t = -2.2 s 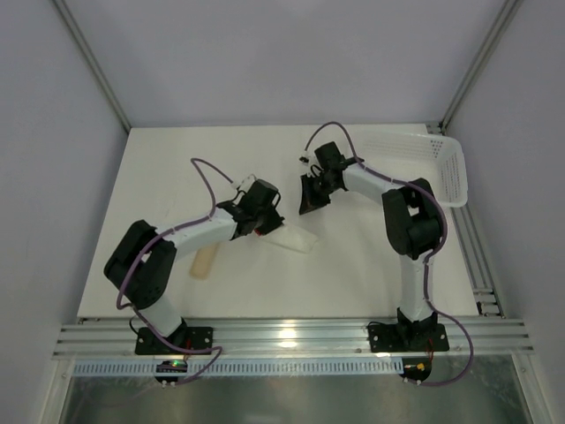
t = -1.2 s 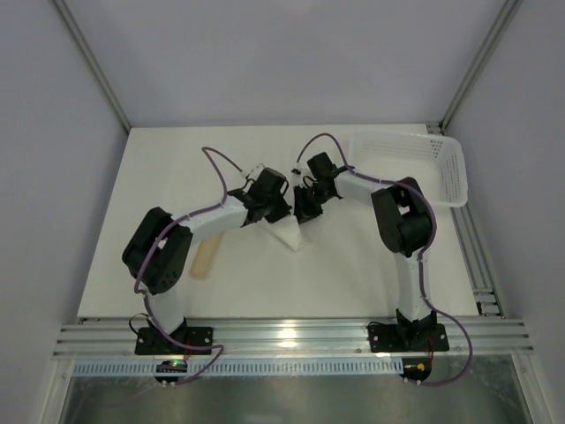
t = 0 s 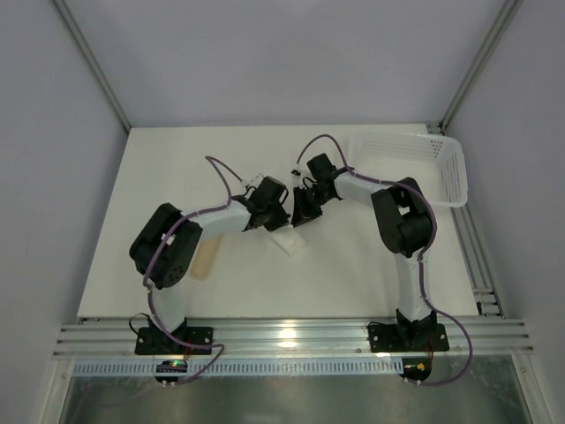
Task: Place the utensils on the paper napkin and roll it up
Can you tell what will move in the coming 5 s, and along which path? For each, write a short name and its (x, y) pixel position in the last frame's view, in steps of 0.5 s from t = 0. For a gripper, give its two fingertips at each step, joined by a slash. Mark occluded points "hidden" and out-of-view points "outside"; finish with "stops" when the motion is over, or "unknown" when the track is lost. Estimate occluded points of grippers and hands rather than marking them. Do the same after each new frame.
robot's left gripper: (287, 222)/(287, 222) (288, 224)/(288, 224) (288, 223)/(288, 223) (289, 223)/(289, 223) (286, 222)/(286, 222) (276, 233)/(276, 233) (269, 240)/(269, 240) (266, 240)/(266, 240) stops
robot's right gripper: (292, 227)/(292, 227) (292, 227)/(292, 227) (294, 227)/(294, 227) (300, 223)/(300, 223) (302, 224)/(302, 224) (297, 224)/(297, 224) (285, 221)/(285, 221) (273, 231)/(273, 231) (268, 230)/(268, 230) stops

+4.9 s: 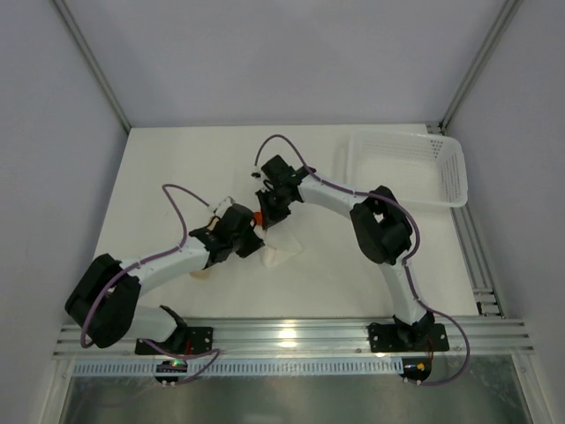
robot's left gripper: (263, 243)/(263, 243) (263, 243)/(263, 243) (263, 243)/(263, 243) (262, 244)/(262, 244) (262, 244)/(262, 244) (262, 244)/(262, 244) (263, 244)/(263, 244) (264, 239)/(264, 239) (269, 233)/(269, 233) (265, 235)/(265, 235) (265, 236)/(265, 236)
robot's right gripper: (264, 229)/(264, 229) (261, 231)/(261, 231) (266, 228)/(266, 228) (267, 227)/(267, 227) (261, 218)/(261, 218) (272, 229)/(272, 229) (274, 235)/(274, 235) (274, 235)/(274, 235) (273, 236)/(273, 236) (273, 229)/(273, 229) (278, 226)/(286, 223)

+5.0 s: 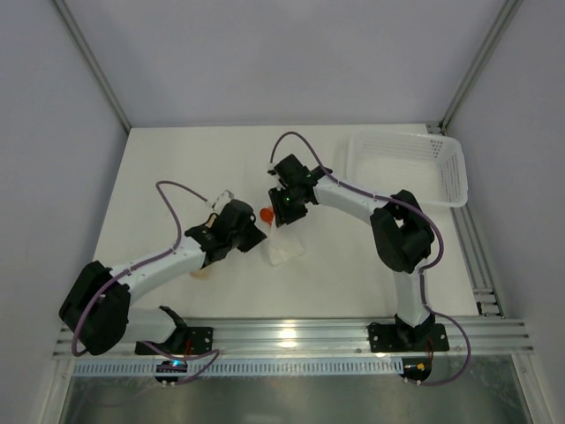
robot's left gripper: (265, 236)/(265, 236) (265, 235)/(265, 235) (265, 236)/(265, 236) (265, 236)/(265, 236) (265, 235)/(265, 235) (270, 229)/(270, 229) (278, 226)/(278, 226) (280, 223)/(280, 223) (277, 226)/(277, 226) (269, 235)/(269, 235) (269, 235)/(269, 235)
robot's right gripper: (278, 226)/(286, 223) (277, 232)/(292, 226) (277, 233)/(295, 225) (276, 237)/(297, 228) (276, 236)/(296, 228) (275, 235)/(294, 227) (275, 234)/(293, 226) (276, 231)/(293, 223) (272, 231)/(291, 223) (271, 233)/(291, 227) (281, 231)/(300, 227)

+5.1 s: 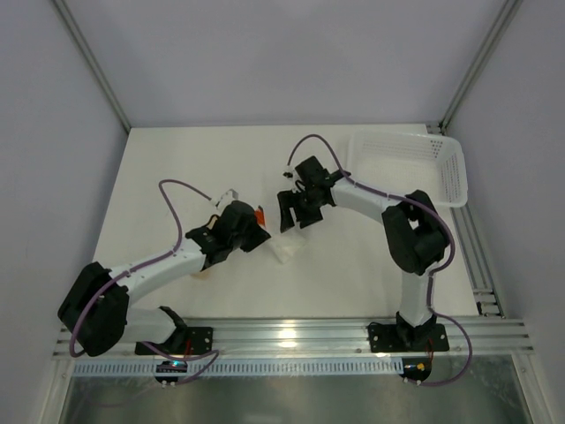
robot's left gripper: (269, 235)/(269, 235) (269, 234)/(269, 234) (270, 232)/(270, 232) (273, 228)/(273, 228) (275, 226)/(275, 226) (286, 217)/(286, 217) (289, 218)/(289, 218) (289, 217)/(289, 217) (287, 223)/(287, 223) (282, 228)/(282, 228) (280, 232)/(280, 232)
robot's right gripper: (283, 230)/(300, 227) (288, 234)/(288, 234) (284, 236)/(284, 236) (282, 234)/(282, 234) (283, 240)/(283, 240) (281, 241)/(281, 241) (281, 242)/(281, 242) (281, 241)/(281, 241) (285, 241)/(286, 241) (285, 232)/(290, 232) (291, 228)/(301, 227)

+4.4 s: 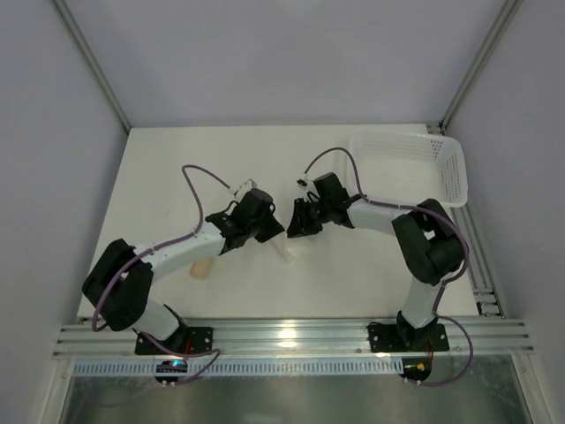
robot's left gripper: (283, 229)/(283, 229) (280, 232)/(280, 232) (286, 229)/(286, 229) (287, 230)/(287, 230) (287, 229)/(287, 229) (279, 234)/(285, 230) (262, 230)/(268, 227) (262, 196)/(262, 196) (278, 212)/(278, 212) (275, 223)/(275, 223) (273, 222)/(273, 222)
robot's right gripper: (286, 236)/(290, 236) (289, 227)/(299, 226) (291, 236)/(302, 232) (289, 236)/(298, 232) (286, 238)/(290, 236) (285, 238)/(285, 238) stops

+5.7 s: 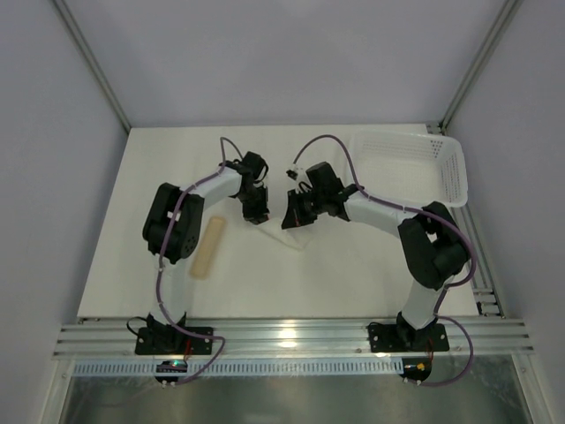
robot's left gripper: (268, 228)/(268, 228) (268, 228)/(268, 228) (268, 227)/(268, 227) (270, 208)/(270, 208) (273, 210)/(273, 210) (272, 218)/(272, 218) stops
robot's right gripper: (283, 226)/(283, 226) (291, 224)/(291, 224) (292, 225)/(292, 225) (292, 226)/(292, 226) (291, 226)/(291, 226) (291, 225)/(291, 225) (291, 222)/(291, 222) (294, 214)/(294, 214) (297, 216)/(297, 216) stops

